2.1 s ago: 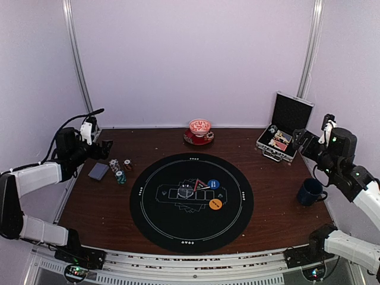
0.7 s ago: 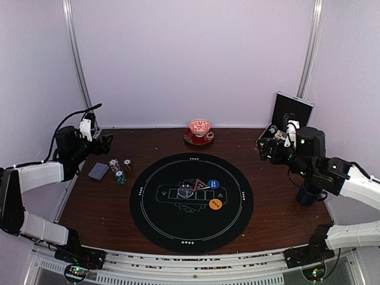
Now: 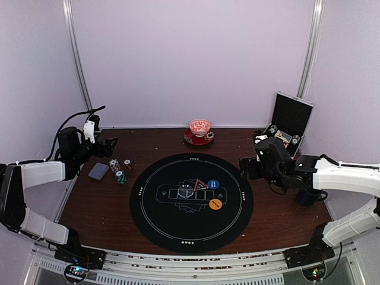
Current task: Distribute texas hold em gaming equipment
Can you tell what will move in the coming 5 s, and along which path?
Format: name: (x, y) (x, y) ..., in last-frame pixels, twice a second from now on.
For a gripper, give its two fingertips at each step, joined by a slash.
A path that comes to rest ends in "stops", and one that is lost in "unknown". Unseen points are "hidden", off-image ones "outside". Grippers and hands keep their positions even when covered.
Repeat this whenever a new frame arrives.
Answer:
clear round dealer button: (186, 191) (186, 191) (186, 191) (186, 191) (186, 191) (186, 191) (186, 191) (186, 192) (167, 188) (145, 185) (139, 185)
robot's left gripper: (100, 134)/(117, 139) (105, 134)/(121, 141) (124, 136)/(138, 149) (163, 160)/(166, 180) (183, 181)/(183, 201) (186, 186)/(186, 204) (186, 184)/(187, 202) (186, 187)/(187, 199) (168, 184)/(170, 196) (142, 179)/(146, 191) (137, 181)/(141, 192)
robot's right gripper: (240, 163)/(264, 159) (204, 170)/(227, 160) (188, 173)/(211, 164) (232, 178)/(256, 171) (244, 168)/(268, 165) stops

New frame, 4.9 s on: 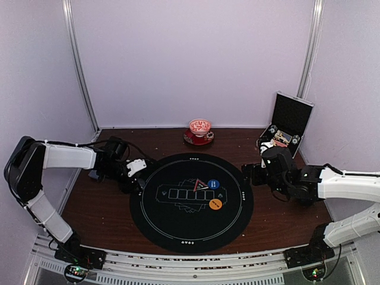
robot's left gripper: (137, 179)/(141, 190) (137, 183)/(141, 194) (135, 180)/(141, 198) (139, 153)/(146, 173) (136, 158)/(146, 176) (132, 150)/(145, 169) stops
robot's right gripper: (242, 167)/(266, 164) (242, 168)/(266, 165) (237, 175)/(260, 171) (208, 181)/(230, 173) (210, 185)/(228, 178) (209, 191)/(225, 184) (210, 187)/(223, 182) (211, 183)/(224, 179) stops

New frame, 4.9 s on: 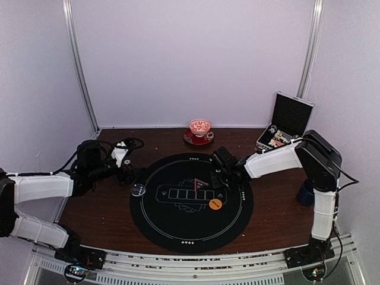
robot's right gripper: (212, 181)/(222, 179) (206, 172)/(216, 170) (192, 163)/(202, 162) (188, 159)/(199, 157) (189, 157)/(200, 155) (186, 157)/(202, 154) (192, 150)/(215, 146) (205, 197)/(227, 187) (202, 201)/(222, 193) (203, 203)/(221, 196) (202, 207)/(219, 200)

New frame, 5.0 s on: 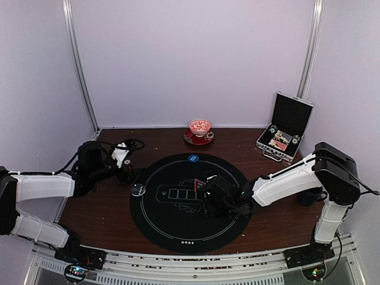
robot's right gripper: (202, 207)/(219, 200) (205, 207)/(220, 202) (208, 207)/(219, 203) (207, 208)/(218, 204) (192, 218)/(203, 211) (182, 241)/(191, 231) (180, 248)/(188, 236) (180, 249)/(191, 235) (175, 227)/(195, 209) (192, 188)/(215, 179) (189, 187)/(211, 181)

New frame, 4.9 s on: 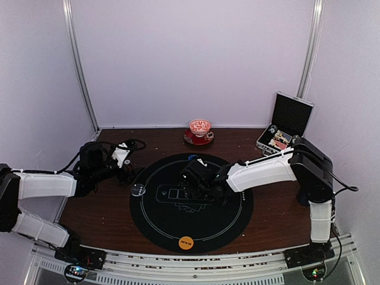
robot's left gripper: (129, 149)/(144, 167) (129, 149)/(144, 167) (129, 149)/(144, 167) (129, 149)/(144, 168) (129, 149)/(144, 168) (129, 149)/(144, 168) (130, 149)/(144, 168) (130, 149)/(144, 168) (130, 149)/(144, 168) (128, 149)/(143, 167) (107, 124)/(124, 138)
robot's right gripper: (188, 187)/(211, 181) (191, 184)/(214, 181) (191, 184)/(212, 182) (192, 185)/(211, 183) (193, 185)/(212, 183) (193, 183)/(212, 181) (202, 182)/(219, 181) (220, 179)/(236, 179) (226, 176)/(243, 176) (220, 163)/(243, 162) (210, 179)/(234, 173)

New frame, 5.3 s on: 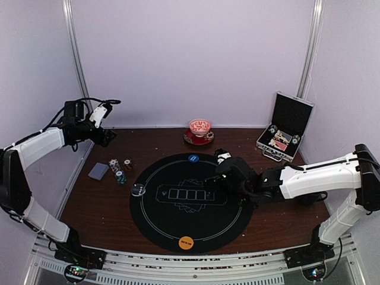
robot's left gripper: (101, 124)/(116, 136) (105, 141)/(119, 150) (106, 149)/(120, 157) (106, 152)/(119, 160) (106, 154)/(118, 162) (107, 157)/(119, 165) (108, 158)/(118, 164) (109, 158)/(118, 164) (109, 161)/(118, 167) stops

